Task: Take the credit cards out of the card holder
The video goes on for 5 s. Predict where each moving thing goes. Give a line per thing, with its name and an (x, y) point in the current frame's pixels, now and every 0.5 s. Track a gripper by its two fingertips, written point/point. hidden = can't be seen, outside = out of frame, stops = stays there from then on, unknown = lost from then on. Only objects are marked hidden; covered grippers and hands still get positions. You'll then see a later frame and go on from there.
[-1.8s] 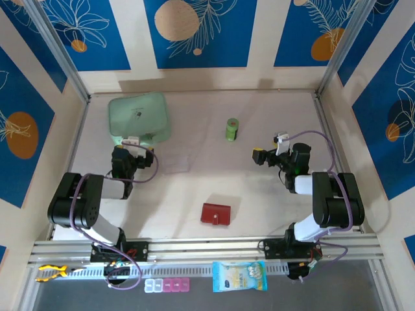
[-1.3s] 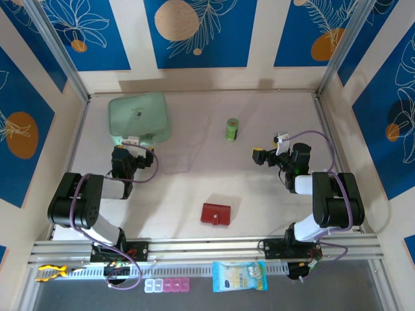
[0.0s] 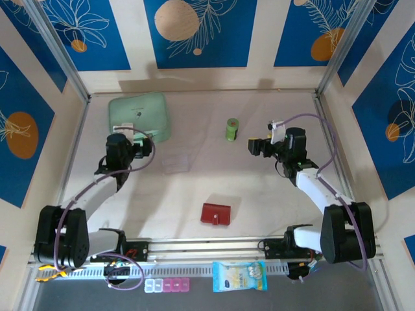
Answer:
clear plastic card stand: (176, 163) (176, 163) (176, 163) (176, 162) (179, 160) (192, 154) (202, 151) stops
robot's left gripper: (123, 138)/(146, 138) (140, 154)/(157, 150) (158, 160)/(165, 159) (161, 161)/(165, 161) (164, 159)/(165, 159) (180, 154)/(180, 154) (188, 151)/(190, 151) (188, 151)/(190, 151) (188, 149)/(190, 149) (187, 149)/(191, 149) (187, 158)/(192, 158)
robot's right gripper: (251, 140)/(269, 136) (241, 152)/(255, 152) (239, 158)/(253, 158) (241, 158)/(255, 159) (242, 159)/(256, 159) (243, 156)/(257, 157) (243, 154)/(258, 155) (241, 157)/(255, 158) (235, 164)/(249, 165) (231, 166)/(246, 172) (223, 184)/(238, 196)

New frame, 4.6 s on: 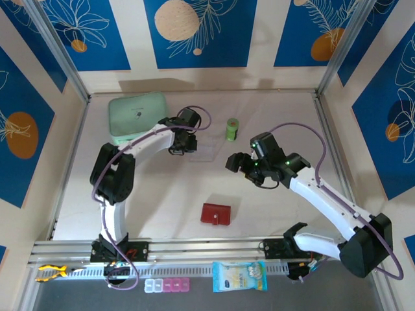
red card holder: (216, 214) (216, 214) (216, 214) (213, 210) (207, 206) (206, 205) (203, 205) (200, 198) (199, 189) (201, 186) (201, 190)
robot's left gripper: (185, 149)/(190, 149) (188, 167)/(193, 167) (192, 182)/(198, 181) (193, 180)/(199, 179) (188, 181)/(200, 180) (190, 194)/(212, 198) (192, 200)/(213, 207) (193, 200)/(211, 205) (188, 185)/(206, 185) (192, 185)/(210, 184) (193, 192)/(212, 190)
robot's right gripper: (229, 166)/(245, 175) (222, 193)/(238, 204) (209, 216)/(226, 225) (209, 208)/(226, 217) (203, 192)/(218, 200) (235, 174)/(249, 186) (244, 177)/(257, 188) (244, 178)/(257, 189) (243, 178)/(256, 190) (242, 178)/(255, 189) (237, 179)/(250, 189)

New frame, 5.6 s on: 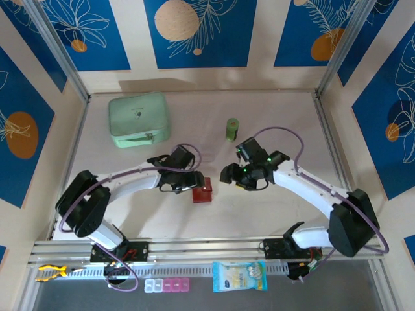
robot's left gripper: (188, 188)/(201, 184) (186, 184)/(186, 184) (187, 186)/(187, 185) (189, 186)/(189, 186) (195, 188)/(195, 188) (197, 190)/(197, 190) (196, 190)/(196, 190) (195, 189)/(195, 189) (192, 184)/(194, 183) (187, 180)/(189, 178) (182, 180)/(185, 178)
robot's right gripper: (224, 181)/(237, 185) (207, 184)/(217, 184) (203, 187)/(211, 186) (202, 188)/(209, 187) (205, 188)/(206, 188) (206, 187)/(207, 187) (221, 186)/(222, 186) (215, 186)/(219, 186) (213, 188)/(216, 189) (213, 188)/(215, 188) (221, 183)/(221, 183)

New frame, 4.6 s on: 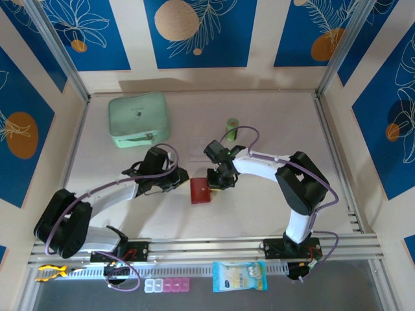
robot's left gripper: (186, 180)/(188, 178) (180, 180)/(183, 178) (175, 180)/(178, 178) (179, 186)/(181, 185) (183, 193)/(183, 193) (183, 193)/(183, 193) (187, 187)/(188, 187) (210, 193)/(211, 193) (214, 197)/(215, 197) (213, 191)/(213, 191) (185, 190)/(186, 190)
robot's right gripper: (214, 187)/(215, 187) (221, 183)/(221, 183) (201, 181)/(202, 181) (211, 183)/(211, 182) (223, 188)/(224, 188) (227, 192)/(228, 192) (225, 192)/(229, 191) (227, 188)/(233, 187) (232, 190)/(238, 190) (221, 184)/(227, 184) (210, 187)/(223, 186)

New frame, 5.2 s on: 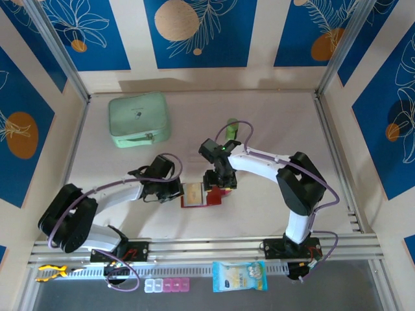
robot's left gripper: (181, 194)/(182, 194) (183, 195)/(184, 195) (181, 196)/(182, 196) (184, 190)/(185, 189) (186, 193)/(187, 193) (187, 192)/(187, 191) (189, 192)/(190, 192) stops
robot's right gripper: (211, 189)/(227, 188) (213, 191)/(231, 189) (214, 193)/(232, 191) (213, 193)/(231, 189) (207, 185)/(224, 183) (201, 188)/(207, 189) (199, 190)/(204, 191) (201, 192)/(205, 193) (201, 192)/(204, 193) (200, 192)/(203, 193) (201, 191)/(207, 192)

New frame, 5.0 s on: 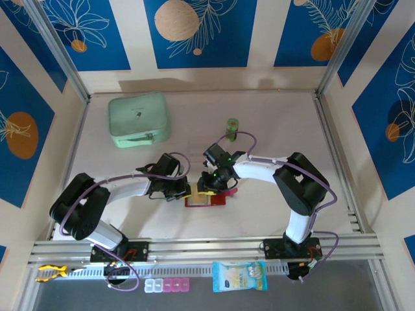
gold credit card: (198, 193) (200, 193) (202, 193) (202, 192) (202, 192) (203, 192) (208, 192) (212, 191) stops
robot's left gripper: (190, 195)/(190, 195) (189, 195)/(189, 195) (198, 191)/(198, 191) (196, 194)/(196, 193) (193, 194)/(194, 193) (193, 193)/(194, 193) (194, 193)/(194, 193) (193, 192)/(194, 192) (185, 196)/(190, 195) stops
robot's right gripper: (201, 191)/(207, 192) (203, 188)/(209, 189) (210, 189)/(215, 190) (209, 192)/(213, 193) (207, 191)/(210, 192) (206, 192)/(209, 193) (210, 191)/(210, 191) (219, 190)/(219, 190) (215, 188)/(216, 188) stops

